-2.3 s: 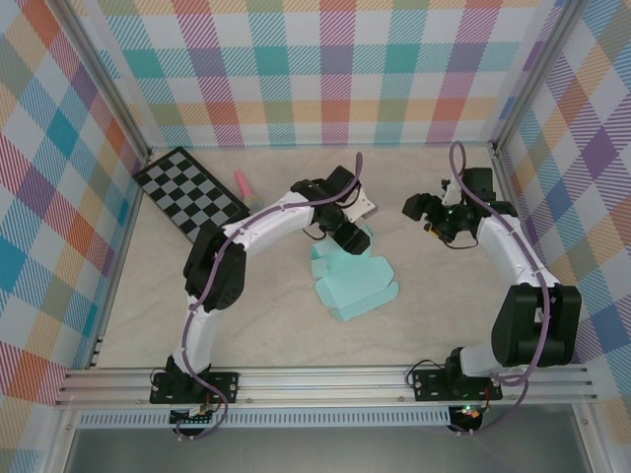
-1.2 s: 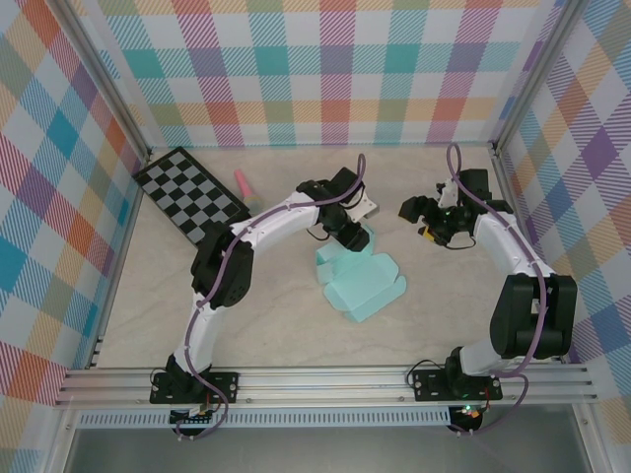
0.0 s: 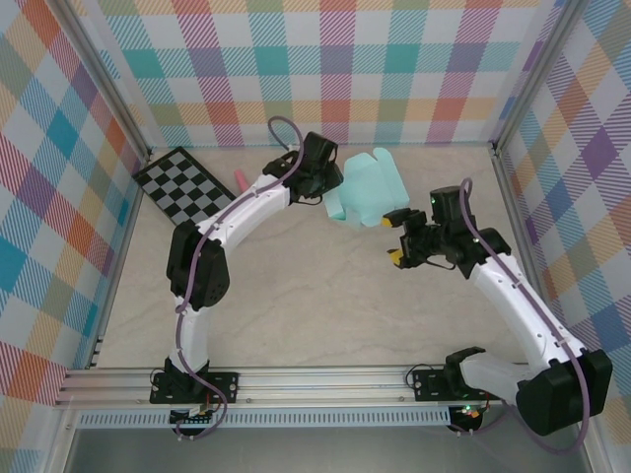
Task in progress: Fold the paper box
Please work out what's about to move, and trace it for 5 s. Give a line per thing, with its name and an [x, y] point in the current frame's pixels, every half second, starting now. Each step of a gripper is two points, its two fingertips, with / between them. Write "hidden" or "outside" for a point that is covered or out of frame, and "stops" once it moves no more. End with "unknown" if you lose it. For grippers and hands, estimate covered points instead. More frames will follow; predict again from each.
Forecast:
mint green paper box: [366, 188] [369, 184] [371, 187] [371, 181] [373, 179] [376, 178] [379, 178] [382, 164] [385, 148] [387, 134] [384, 130]
robot's left gripper: [322, 184]/[335, 177] [324, 195]/[333, 184] [326, 202]/[334, 190] [326, 194]/[335, 182] [331, 188]/[339, 177] [336, 184]/[345, 175] [341, 184]/[350, 176] [343, 185]/[352, 178] [350, 167]/[357, 157] [349, 160]/[353, 149] [351, 161]/[353, 148]
robot's right gripper: [384, 223]/[390, 250] [373, 220]/[371, 239] [369, 208]/[366, 223] [361, 205]/[360, 215] [357, 207]/[359, 217] [355, 211]/[357, 221] [356, 215]/[358, 224] [360, 214]/[367, 229] [383, 187]/[391, 211] [400, 199]/[401, 218] [397, 163]/[389, 183]

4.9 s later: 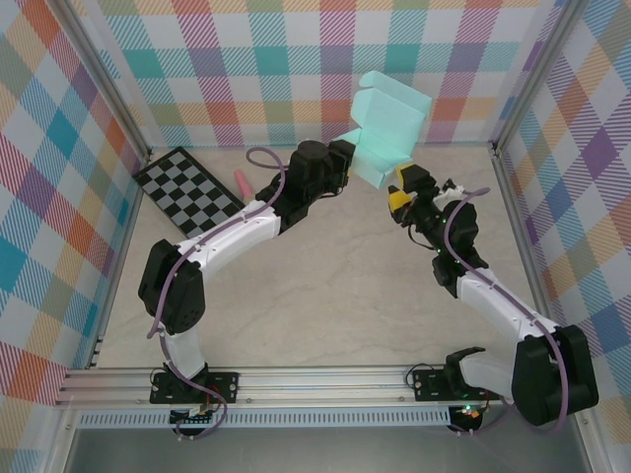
mint green paper box: [385, 131] [383, 128] [382, 124] [379, 123] [381, 125] [383, 125] [385, 125] [399, 130] [404, 137] [408, 143] [409, 148]
robot's left gripper: [350, 160]/[353, 148] [350, 159]/[352, 146] [350, 156]/[352, 144] [349, 154]/[351, 141] [349, 157]/[352, 145] [351, 153]/[354, 141] [351, 152]/[355, 142] [354, 143]/[361, 136] [361, 136]/[370, 134] [370, 150]/[379, 149] [371, 148]/[381, 148]
robot's right gripper: [398, 167]/[391, 187] [393, 159]/[385, 176] [397, 161]/[390, 177] [390, 159]/[384, 175] [383, 163]/[379, 176] [381, 163]/[379, 176] [379, 166]/[378, 180] [384, 176]/[385, 196] [391, 190]/[393, 209] [387, 186]/[388, 201] [388, 187]/[389, 195]

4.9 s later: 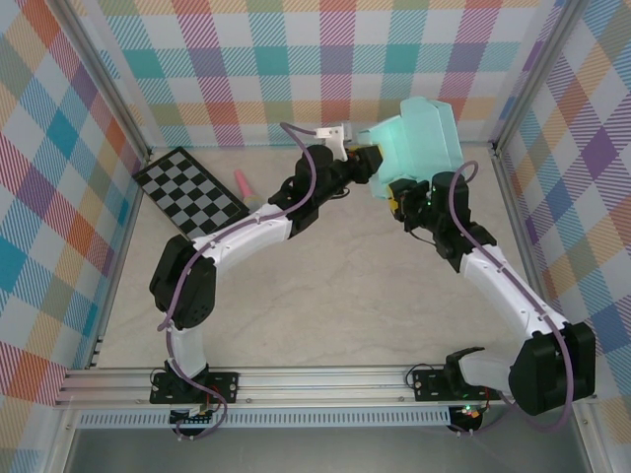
mint green paper box: [410, 148] [406, 149] [402, 151] [400, 156] [397, 157] [398, 157] [399, 153] [394, 146] [385, 140] stops
robot's left gripper: [371, 149]/[381, 149] [370, 148]/[380, 149] [366, 155]/[377, 155] [367, 157]/[378, 158] [366, 161]/[376, 160] [366, 162]/[377, 162] [365, 161]/[374, 158] [347, 166]/[353, 157] [354, 171]/[357, 159] stops
robot's right gripper: [388, 187]/[389, 195] [386, 187]/[386, 194] [383, 193]/[383, 195] [380, 193]/[382, 204] [380, 197]/[381, 198] [380, 195]/[382, 205] [398, 187]/[402, 205] [415, 196]/[415, 212] [407, 183]/[403, 201] [406, 171]/[399, 188] [396, 171]/[391, 187]

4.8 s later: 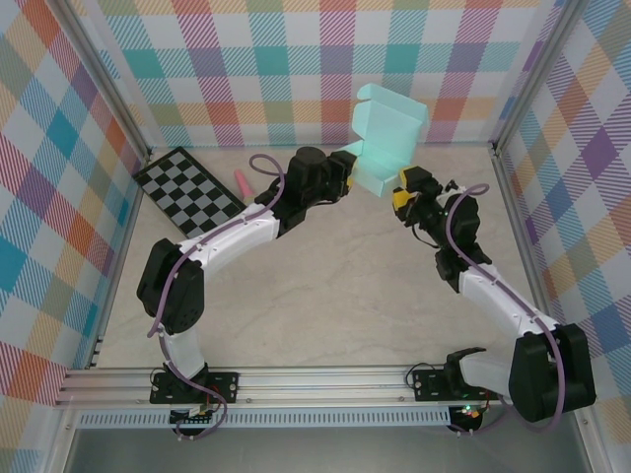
robot's left gripper: [354, 172]/[356, 161] [352, 172]/[354, 161] [347, 173]/[351, 162] [346, 176]/[351, 166] [349, 169]/[354, 159] [349, 168]/[350, 157] [347, 167]/[348, 156] [347, 168]/[348, 157] [344, 169]/[345, 158] [341, 173]/[346, 152] [295, 184]/[311, 161]
robot's right gripper: [400, 170]/[394, 187] [392, 172]/[388, 186] [384, 175]/[384, 188] [384, 187]/[385, 197] [385, 179]/[389, 199] [382, 185]/[383, 207] [383, 177]/[382, 198] [378, 170]/[377, 189] [373, 171]/[372, 185] [370, 174]/[371, 186] [397, 177]/[400, 188]

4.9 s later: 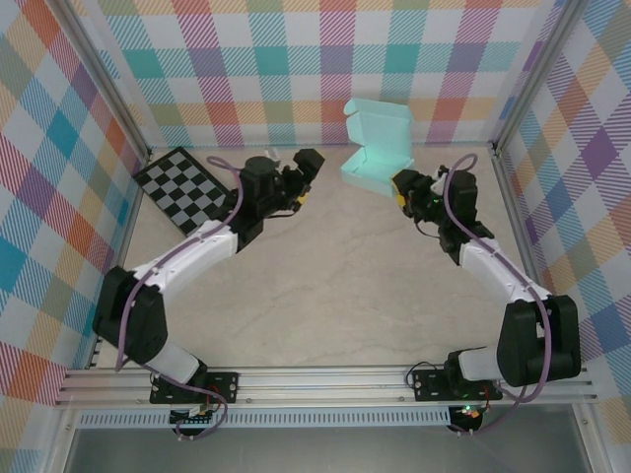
mint green paper box: [379, 148] [357, 149] [353, 166] [350, 167] [346, 168] [342, 169] [336, 178] [333, 181] [330, 185] [328, 192] [328, 195]
robot's left gripper: [309, 185]/[322, 159] [294, 189]/[309, 181] [318, 196]/[323, 197] [320, 186]/[323, 188] [323, 184]/[326, 187] [321, 182]/[325, 182] [309, 192]/[317, 189] [308, 202]/[316, 198] [307, 208]/[315, 203] [303, 219]/[311, 213] [303, 219]/[312, 213]
robot's right gripper: [391, 177]/[394, 189] [391, 172]/[392, 176] [391, 182]/[390, 185] [389, 181]/[387, 183] [384, 179]/[382, 180] [378, 173]/[380, 176] [361, 191]/[373, 190] [358, 200]/[372, 196] [353, 194]/[367, 190] [359, 202]/[371, 199] [338, 195]/[350, 190]

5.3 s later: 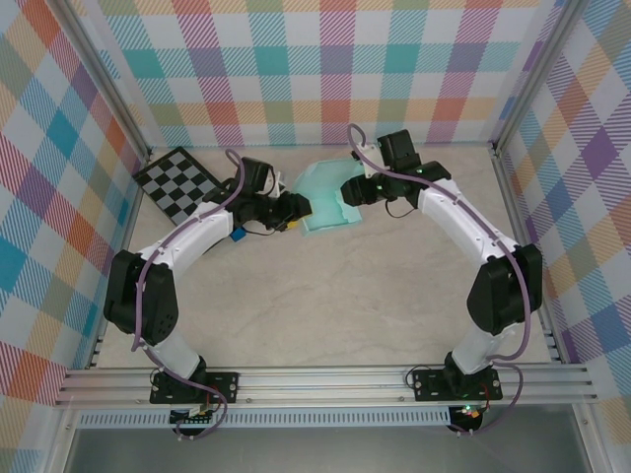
mint green paper box: [328, 195] [328, 197] [329, 203] [332, 198] [332, 196] [332, 198] [332, 198] [333, 195] [333, 190] [333, 185] [333, 183]
robot's right gripper: [344, 194]/[358, 189] [347, 202]/[359, 197] [348, 212]/[364, 206] [346, 223]/[355, 217] [348, 207]/[361, 201] [352, 204]/[364, 200] [351, 209]/[365, 203] [351, 224]/[362, 215] [352, 206]/[365, 199] [360, 200]/[371, 198] [361, 200]/[371, 199]

